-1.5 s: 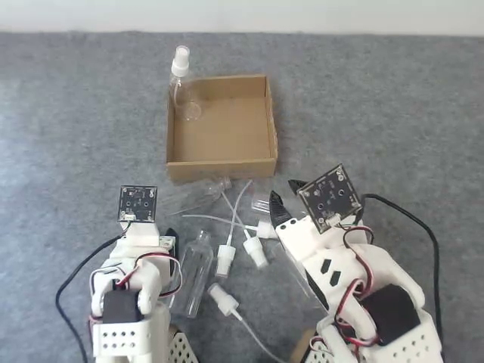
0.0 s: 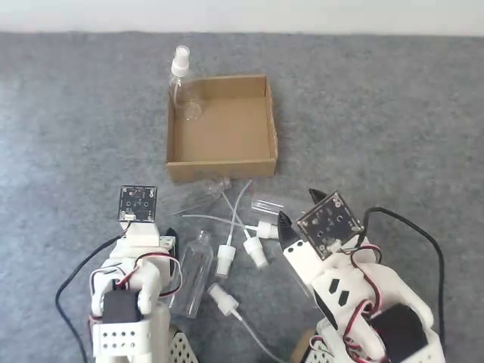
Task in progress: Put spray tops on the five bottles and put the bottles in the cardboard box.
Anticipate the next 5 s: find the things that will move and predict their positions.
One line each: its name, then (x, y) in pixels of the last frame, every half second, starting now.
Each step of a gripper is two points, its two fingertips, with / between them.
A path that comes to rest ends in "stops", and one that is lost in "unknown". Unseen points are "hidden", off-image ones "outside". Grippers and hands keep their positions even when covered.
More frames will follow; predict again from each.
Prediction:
white spray top with tube: (247, 226) (247, 226) (247, 226) (247, 226) (247, 226) (247, 226) (247, 226) (247, 226) (246, 230) (244, 236) (241, 242)
white spray top with tube: (247, 237) (247, 237) (247, 237) (247, 237) (247, 237) (247, 237) (247, 237) (247, 237) (245, 238) (241, 241) (238, 243)
right gripper: (281, 211)/(309, 189) (280, 216)/(309, 199) (279, 220)/(309, 208) (281, 221)/(313, 216) (280, 217)/(312, 220) (278, 206)/(307, 219) (281, 201)/(305, 220) (283, 199)/(305, 220) (288, 196)/(309, 218) (288, 196)/(310, 218) (284, 198)/(306, 219)

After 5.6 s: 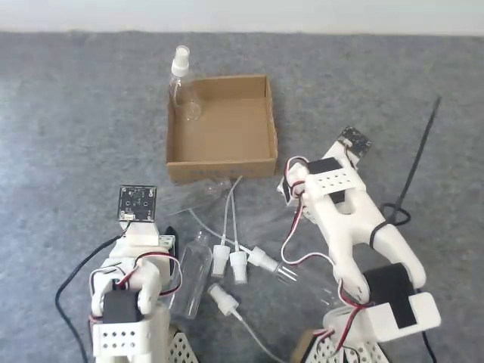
clear plastic bottle: (286, 212) (302, 209) (319, 204) (332, 199) (337, 202) hidden hidden hidden hidden hidden hidden
right gripper: (291, 197)/(313, 217) (314, 189)/(339, 209) (324, 190)/(353, 202) (325, 193)/(358, 194) (319, 202)/(348, 188) (318, 213)/(338, 188) (319, 214)/(338, 188) (318, 214)/(340, 191) (324, 215)/(346, 193) (329, 215)/(351, 195) (332, 216)/(353, 197)

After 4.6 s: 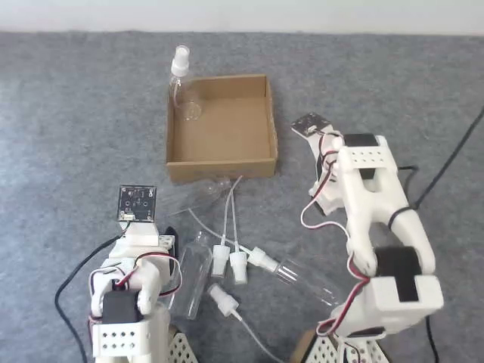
clear plastic bottle: hidden hidden hidden hidden hidden hidden hidden hidden (330, 195) (334, 191) (348, 190)
left gripper: (136, 226)/(169, 227) (136, 226)/(169, 227) (136, 226)/(169, 227) (136, 226)/(169, 227) (136, 226)/(169, 227) (136, 226)/(169, 227) (136, 226)/(169, 227) (136, 226)/(169, 227) (137, 223)/(170, 225) (140, 211)/(171, 218) (142, 202)/(171, 216)
right gripper: (330, 216)/(352, 195) (332, 216)/(353, 197) (333, 217)/(354, 200) (334, 217)/(354, 201) (333, 217)/(353, 201) (327, 218)/(349, 203) (322, 215)/(346, 202) (314, 206)/(343, 194) (307, 188)/(340, 179) (311, 186)/(346, 179) (327, 180)/(362, 176)

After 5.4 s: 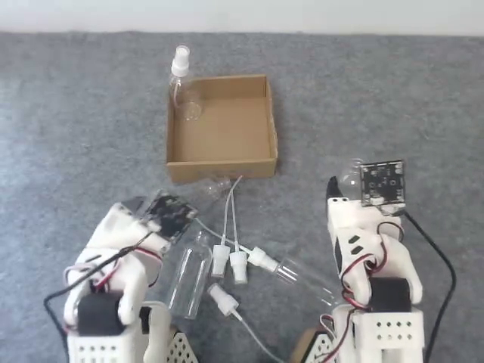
clear plastic bottle: (353, 188) (373, 187) (396, 185) (409, 183) stops
clear plastic bottle: (309, 282) (309, 282) (309, 282) (309, 282) (309, 282) (315, 284) (343, 285) (361, 286) stops
white spray top with tube: (241, 247) (241, 247) (241, 247) (241, 247) (241, 247) (241, 250) (245, 252) (245, 250) (239, 242) (234, 234) (237, 225)
white spray top with tube: (237, 247) (237, 247) (237, 247) (237, 247) (237, 247) (235, 252) (235, 258) stops
white spray top with tube: (224, 239) (224, 239) (224, 239) (224, 239) (224, 239) (224, 239) hidden hidden hidden (228, 249) (228, 249)
left gripper: (144, 197)/(170, 216) (183, 220)/(198, 247) (215, 229)/(222, 260) (237, 231)/(239, 263) (247, 237)/(245, 268) (255, 247)/(250, 275) (259, 249)/(257, 269) (260, 247)/(260, 261) (256, 238)/(258, 252) (253, 229)/(256, 243) (256, 219)/(258, 233)
right gripper: (334, 176)/(369, 174) (355, 172)/(390, 173) (380, 169)/(415, 173) (395, 166)/(429, 173) stops

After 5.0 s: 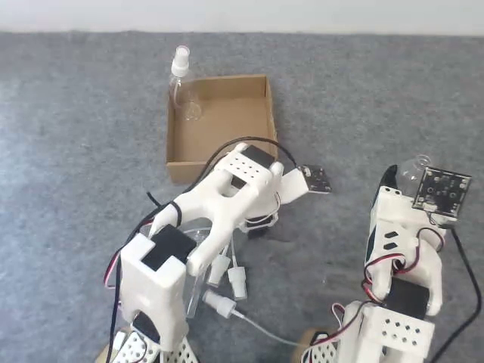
clear plastic bottle: (409, 183) (409, 183) (401, 181) (382, 181) (364, 181) (346, 181) (321, 188) (293, 194) (270, 201) (253, 216) (244, 222)
white spray top with tube: (237, 225) (231, 221) (225, 221) (220, 197) (214, 174) (199, 157) (188, 159) (177, 163) (160, 165) (153, 170) (160, 173)
left gripper: (256, 219)/(258, 233) (252, 214)/(255, 228) (243, 213)/(247, 226) (229, 187)/(239, 200) (215, 162)/(231, 173) (195, 142)/(216, 148) (179, 139)/(204, 143) (164, 138)/(194, 139) (141, 142)/(173, 139) (129, 152)/(165, 142) (139, 154)/(177, 147)
right gripper: (396, 165)/(430, 172) (396, 165)/(430, 172) (386, 163)/(420, 169) (365, 164)/(400, 167) (344, 165)/(380, 166) (324, 167)/(361, 163) (298, 178)/(334, 168) (269, 189)/(303, 174) (245, 197)/(275, 177) (228, 218)/(255, 192) (221, 226)/(245, 197)

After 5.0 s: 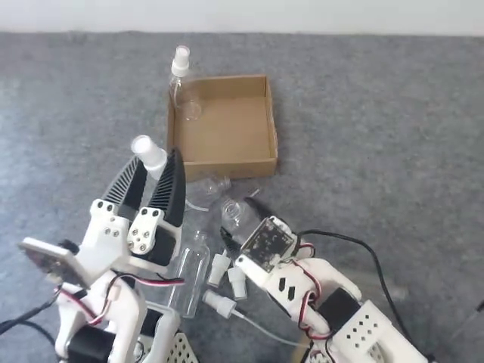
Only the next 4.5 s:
clear plastic bottle: (244, 222) (239, 227) (236, 229) (241, 226) (243, 224) (243, 224) (244, 223) (244, 223) stops
white spray top with tube: (160, 173) (165, 174) (177, 176) (198, 179) (207, 185) (213, 190) (219, 196) (226, 203) (230, 206) (231, 202)
left gripper: (139, 154)/(177, 147) (143, 156)/(181, 148) (156, 155)/(192, 149) (178, 159)/(212, 156) (189, 161)/(221, 161) (197, 163)/(227, 166) (205, 165)/(233, 170) (206, 166)/(246, 177) (158, 157)/(199, 156) (139, 155)/(181, 151)
right gripper: (221, 226)/(245, 197) (216, 231)/(239, 201) (212, 234)/(235, 204) (217, 230)/(240, 201) (219, 228)/(243, 200) (219, 227)/(244, 199) (220, 226)/(245, 198) (220, 225)/(245, 197) (220, 224)/(245, 197) (218, 216)/(244, 188)

